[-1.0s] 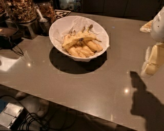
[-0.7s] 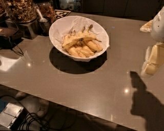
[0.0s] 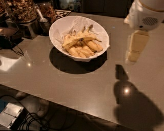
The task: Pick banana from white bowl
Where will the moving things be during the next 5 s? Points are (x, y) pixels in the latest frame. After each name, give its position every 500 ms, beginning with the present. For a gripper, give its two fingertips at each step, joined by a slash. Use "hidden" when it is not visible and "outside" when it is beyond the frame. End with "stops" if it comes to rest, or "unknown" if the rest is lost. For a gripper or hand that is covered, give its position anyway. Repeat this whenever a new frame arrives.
robot gripper: (130, 63)/(125, 22) (120, 59)/(113, 20) (112, 54)/(104, 18) (102, 49)/(92, 18) (94, 47)/(82, 19) (90, 43)/(78, 22) (88, 43)/(77, 25) (86, 43)/(77, 28) (85, 43)/(78, 31) (84, 45)/(78, 34) (83, 43)/(80, 36)

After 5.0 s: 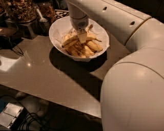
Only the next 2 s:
yellow banana with sticker: (80, 39) (81, 39) (84, 37) (85, 36) (86, 39)
robot gripper: (83, 43)/(80, 36) (84, 43)/(82, 35) (88, 41)/(86, 33) (89, 42)/(88, 34) (91, 45)/(89, 36)

